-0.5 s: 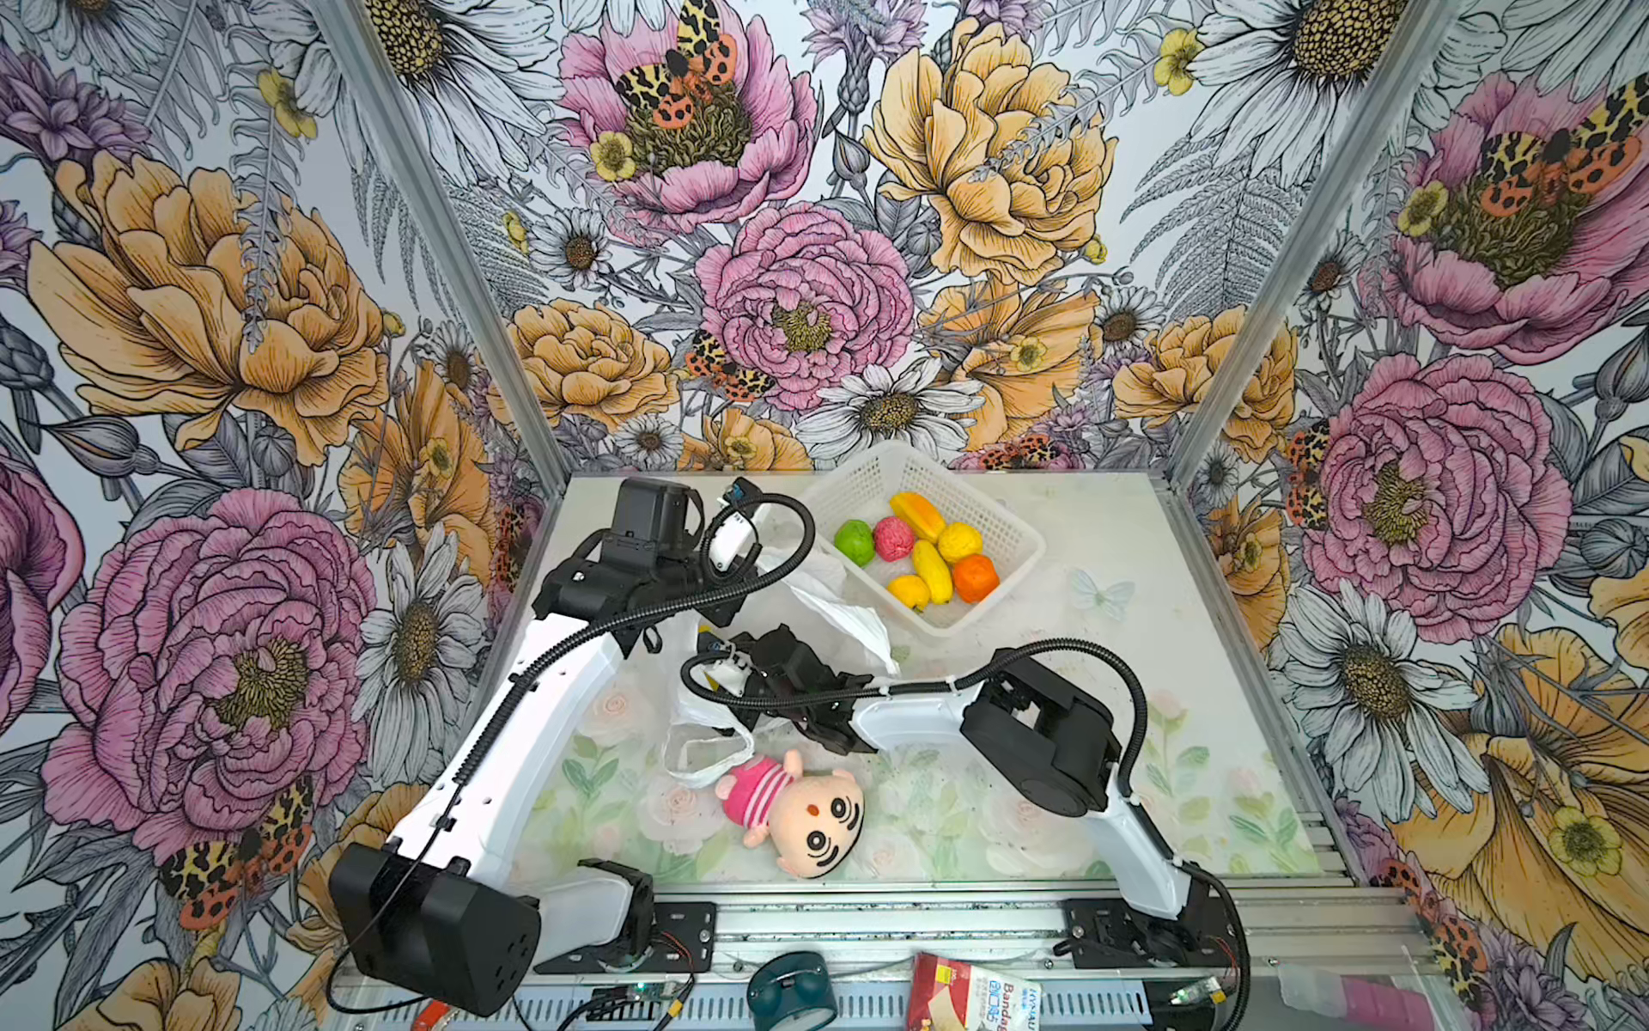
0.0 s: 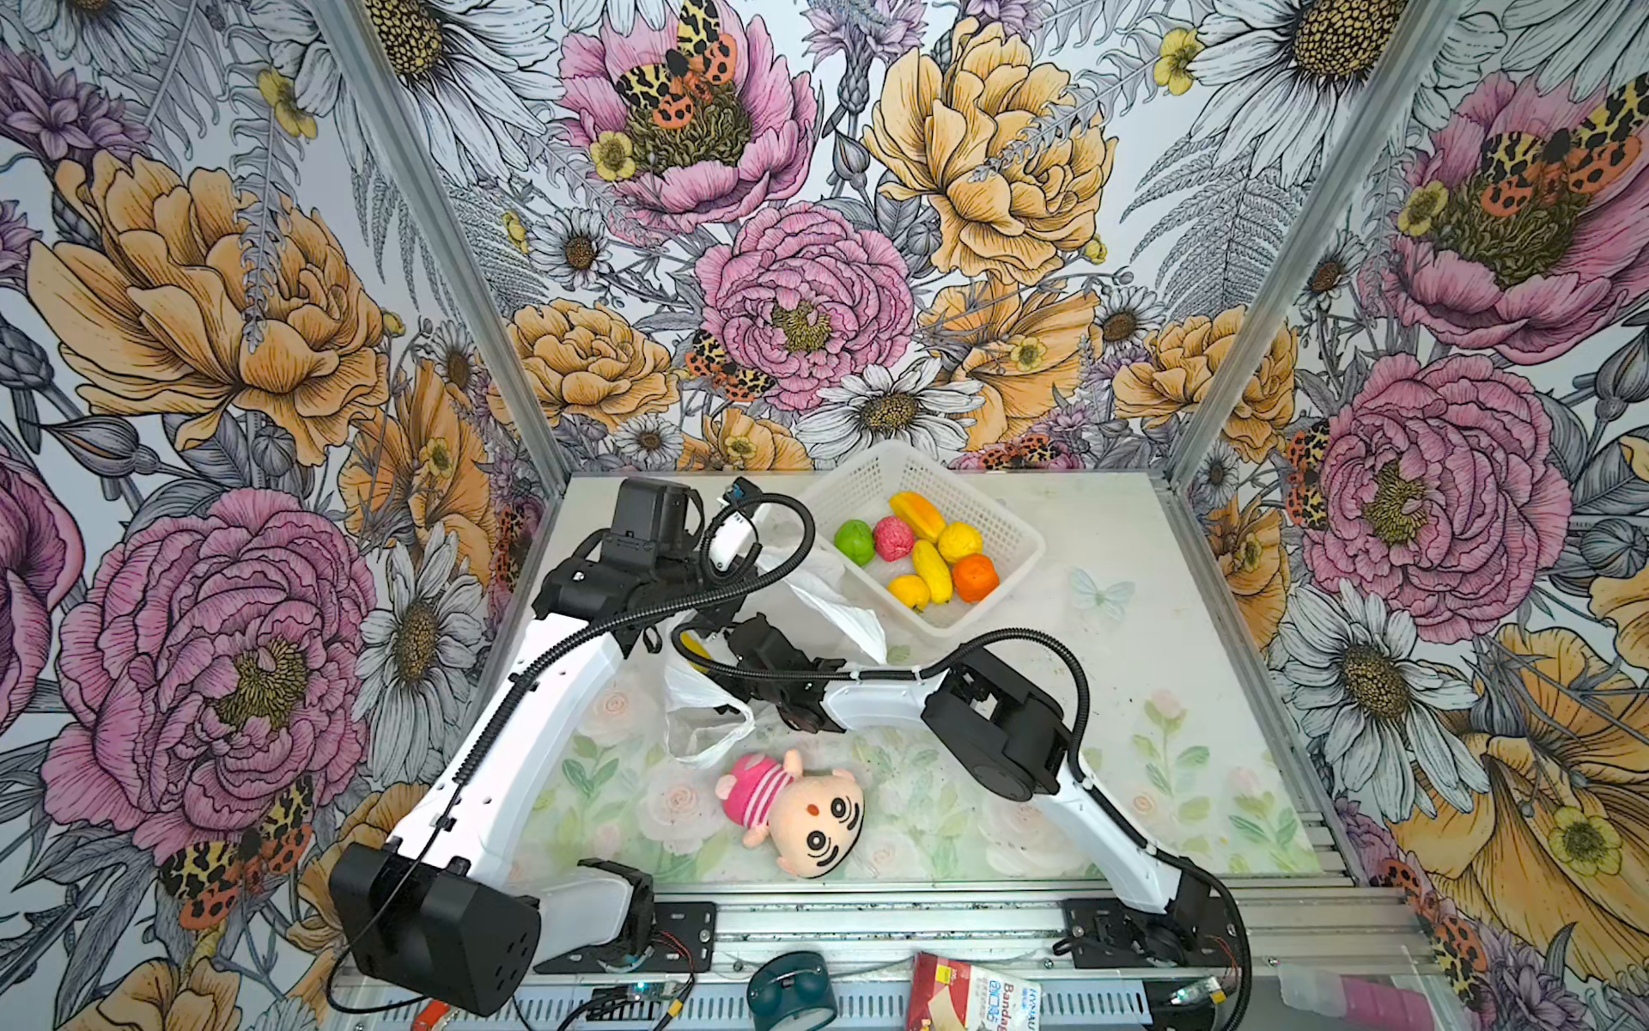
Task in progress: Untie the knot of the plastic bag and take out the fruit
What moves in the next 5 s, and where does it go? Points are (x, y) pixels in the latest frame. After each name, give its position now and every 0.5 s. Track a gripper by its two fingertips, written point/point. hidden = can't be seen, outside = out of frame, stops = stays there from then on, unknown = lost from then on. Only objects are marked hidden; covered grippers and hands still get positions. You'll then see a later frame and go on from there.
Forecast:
yellow banana: (698, 652) (705, 660) (712, 669) (776, 644) (919, 555) (1020, 500) (980, 515) (949, 526) (933, 532) stops
robot's right gripper: (694, 675)/(725, 640) (715, 672)/(732, 653) (712, 682)/(725, 661) (787, 661)/(801, 642) (929, 566)/(950, 563) (1018, 507)/(1034, 512) (962, 529)/(976, 531) (946, 538)/(959, 541) (931, 538)/(965, 543) (907, 543)/(948, 543) (926, 533)/(964, 535)

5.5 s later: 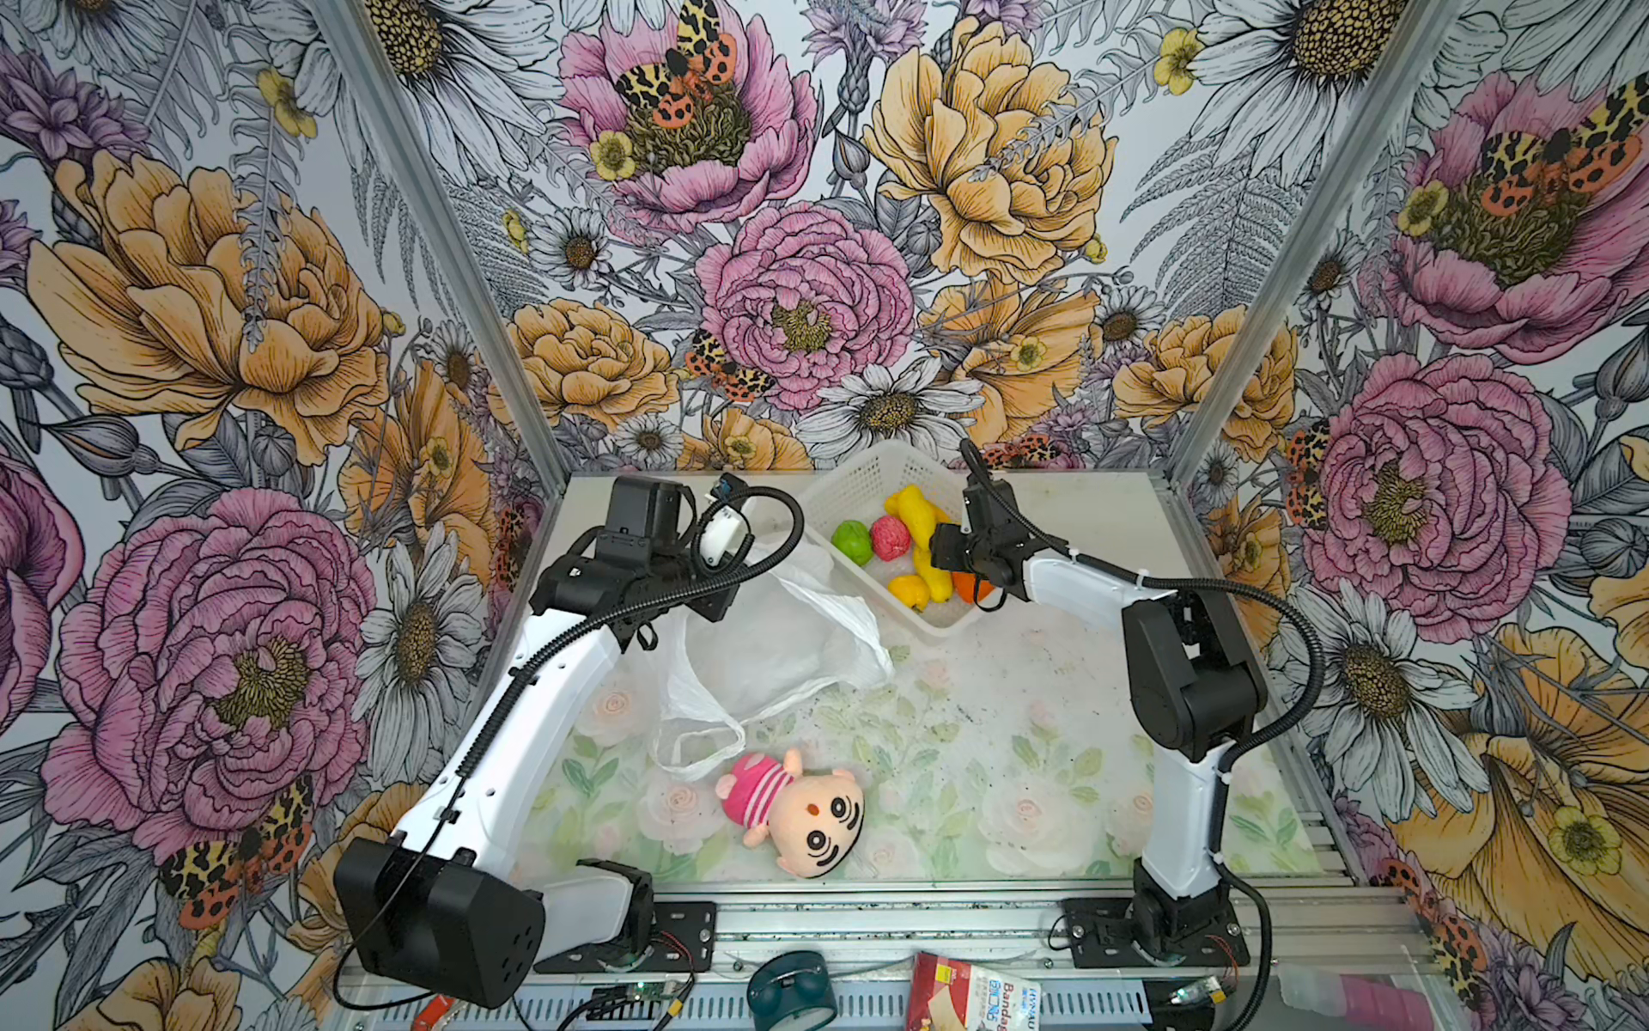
white plastic bag: (765, 660) (719, 593) (703, 564) (716, 557) (729, 590) (721, 588) (724, 593) (727, 590) (732, 585) stops
robot's left gripper: (739, 568)/(739, 568) (714, 475)/(714, 475) (727, 466)/(727, 466) (722, 483)/(754, 496) (680, 423)/(750, 447) (572, 632)/(638, 606) (556, 654)/(617, 623) (592, 626)/(653, 608) (620, 597)/(681, 590) (634, 595)/(697, 592) (632, 595)/(695, 592)
robot's right gripper: (931, 542)/(963, 545) (945, 526)/(981, 530) (921, 529)/(960, 532) (921, 531)/(958, 534) (932, 527)/(972, 529) (993, 511)/(1053, 523) (1084, 557)/(1154, 579) (1147, 626)/(1216, 659) (1098, 590)/(1165, 606) stops

